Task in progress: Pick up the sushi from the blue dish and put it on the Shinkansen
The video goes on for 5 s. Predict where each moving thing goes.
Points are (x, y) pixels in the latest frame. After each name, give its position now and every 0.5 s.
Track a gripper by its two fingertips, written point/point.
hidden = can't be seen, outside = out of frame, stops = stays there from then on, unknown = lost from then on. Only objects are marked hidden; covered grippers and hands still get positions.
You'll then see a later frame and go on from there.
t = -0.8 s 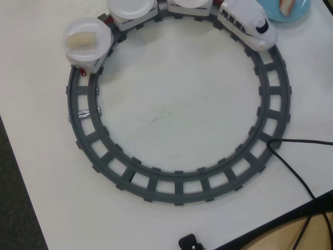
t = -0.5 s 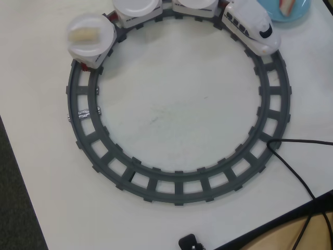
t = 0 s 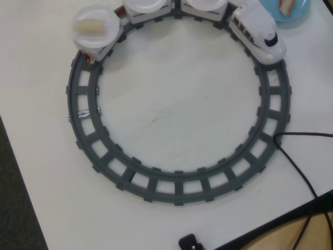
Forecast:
red and white octopus sushi: (287, 3) (287, 3) (287, 3) (287, 3) (287, 3) (287, 3) (287, 2) hidden hidden (316, 27) (306, 34)
white Shinkansen toy train with three plate cars: (177, 18) (184, 18) (192, 19) (200, 21) (208, 24) (215, 27) (222, 32) (228, 36) (233, 42) (238, 48) (242, 54)
orange salmon sushi: hidden hidden hidden (247, 1) (252, 3) (259, 9) (266, 17) (273, 26) (278, 35) (283, 45) (287, 55)
pale yellow sushi: (89, 26) (96, 18) (103, 10) (111, 4) (120, 1) (126, 0) hidden hidden hidden hidden hidden
white robot gripper: outside outside outside (292, 9)/(278, 0) (292, 9)/(279, 1) (291, 7)/(280, 1) (291, 5)/(280, 0) outside outside (316, 33)/(303, 24) (306, 41)/(293, 32)

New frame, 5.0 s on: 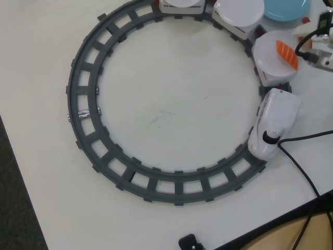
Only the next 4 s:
red and white octopus sushi: (306, 34) (295, 27) (280, 24) (270, 22) (271, 25) (272, 31) (275, 41) (280, 51) (281, 56)
white Shinkansen toy train with three plate cars: (242, 54) (247, 61) (250, 69) (252, 76) (254, 83) (255, 91) (255, 99) (254, 107) (254, 111)
orange salmon sushi: (287, 55) (290, 65) (291, 76) (292, 87) (292, 96) (290, 106) (287, 116) (283, 126) (280, 132)
pale yellow sushi: hidden hidden hidden hidden hidden hidden (237, 0) (245, 4) (250, 7)
white robot gripper: (306, 41)/(293, 32) (299, 34)/(287, 26) (284, 31)/(271, 23) (273, 29)/(261, 21) (274, 32)/(262, 24) (276, 38)/(263, 29) (277, 43)/(262, 31) outside outside

